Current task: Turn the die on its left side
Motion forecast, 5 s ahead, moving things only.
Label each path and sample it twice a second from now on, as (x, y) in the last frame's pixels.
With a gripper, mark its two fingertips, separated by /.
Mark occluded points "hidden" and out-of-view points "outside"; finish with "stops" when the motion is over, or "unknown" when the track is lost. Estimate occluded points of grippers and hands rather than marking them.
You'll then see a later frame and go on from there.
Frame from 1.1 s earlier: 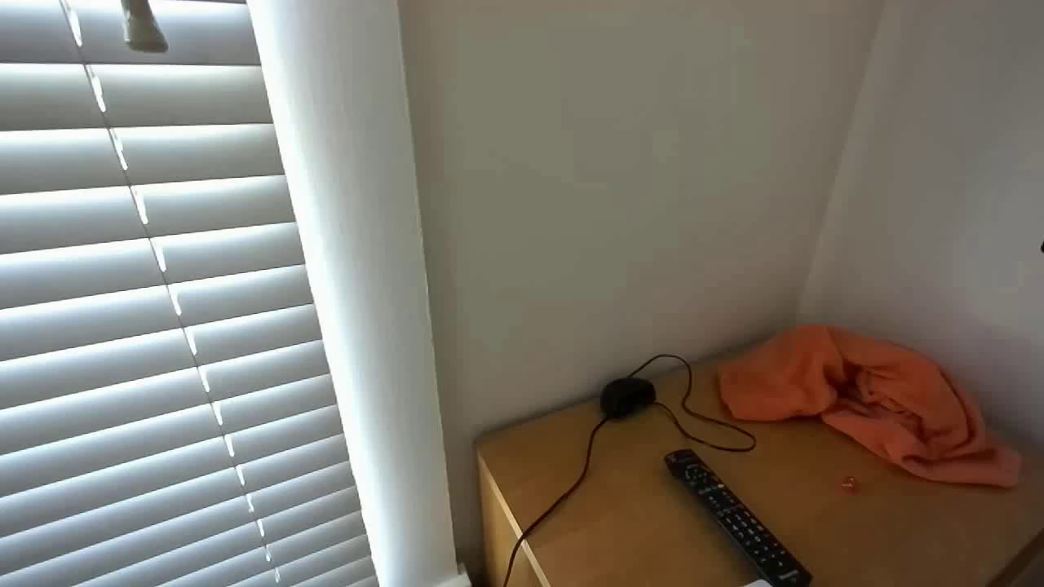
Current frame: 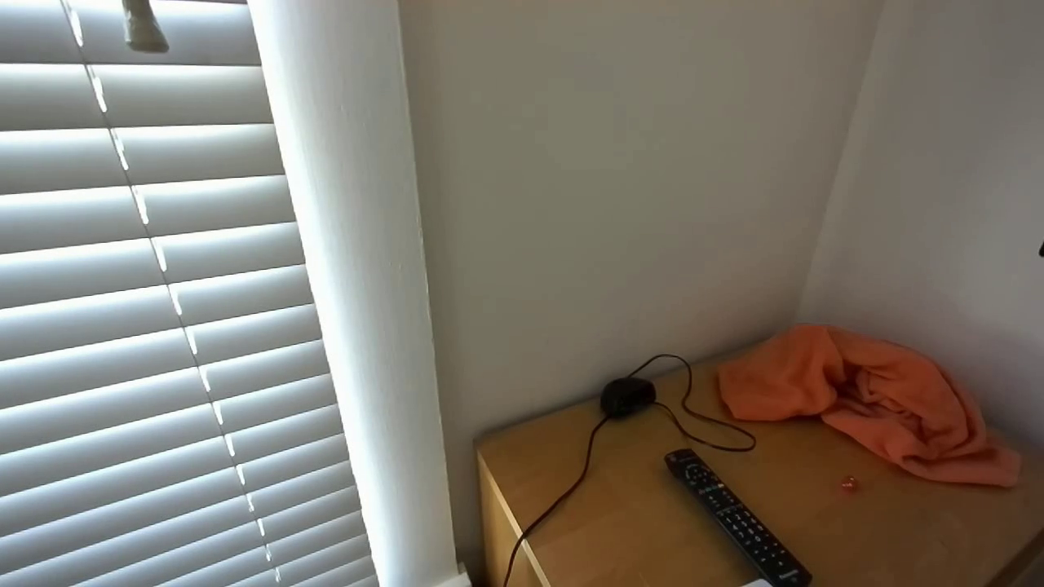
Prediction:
gripper: outside outside/(1031, 369) outside/(956, 407) (1011, 461)/(919, 415) (993, 480)/(905, 430) (947, 510)/(869, 459) (901, 491)/(836, 444) (878, 493)/(830, 458) (875, 498)/(825, 462) (853, 490)/(836, 477) (846, 486)/(834, 478)

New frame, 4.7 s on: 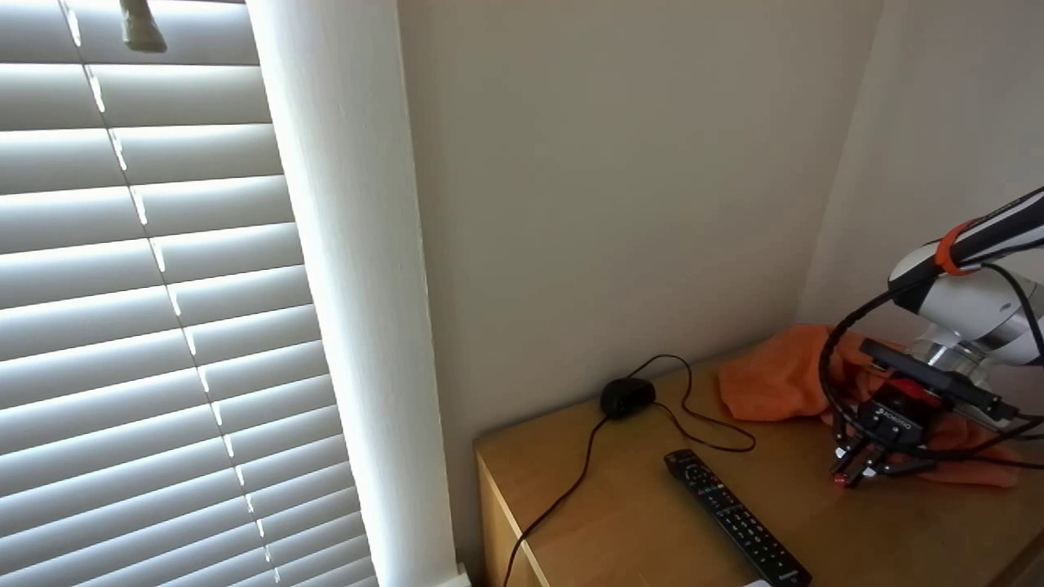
small red die: (842, 481) (831, 473) (825, 470) (826, 466) (828, 463) (835, 463) (842, 463) stops
gripper: (850, 487)/(838, 479) (840, 482)/(829, 474) (832, 476)/(820, 469) (831, 470)/(819, 464) (832, 464)/(820, 459) (841, 463)/(829, 458) (848, 465)/(835, 460) (850, 466)/(837, 461) (880, 482)/(831, 463) (894, 471)/(825, 444) (898, 440)/(830, 408)

